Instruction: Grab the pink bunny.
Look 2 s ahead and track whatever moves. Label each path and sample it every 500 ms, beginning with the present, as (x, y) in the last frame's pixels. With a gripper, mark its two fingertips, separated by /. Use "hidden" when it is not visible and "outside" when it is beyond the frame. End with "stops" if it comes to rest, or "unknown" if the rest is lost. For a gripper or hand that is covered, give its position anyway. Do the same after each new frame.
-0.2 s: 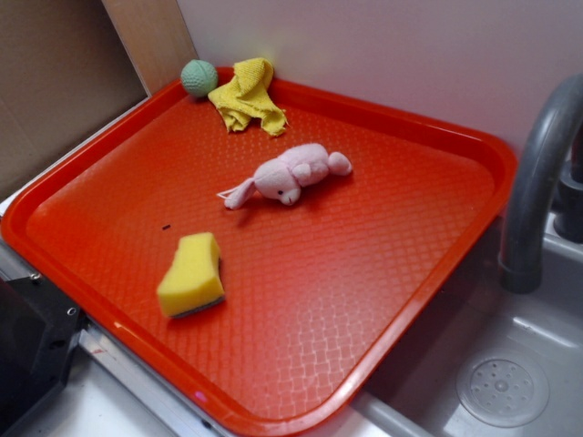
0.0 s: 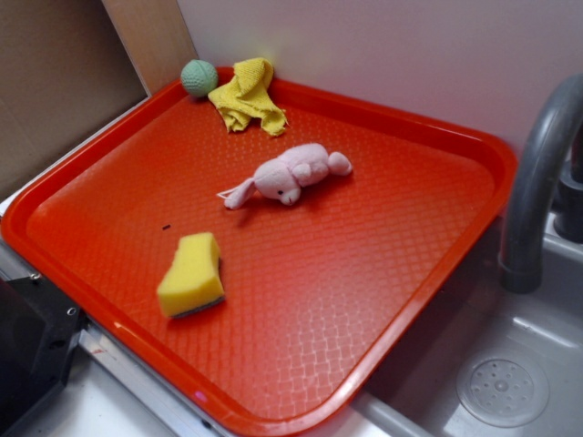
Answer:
black robot gripper: outside (142, 140)/(131, 78) (239, 194)/(243, 124) (240, 204)/(243, 134) (240, 209)/(242, 140)

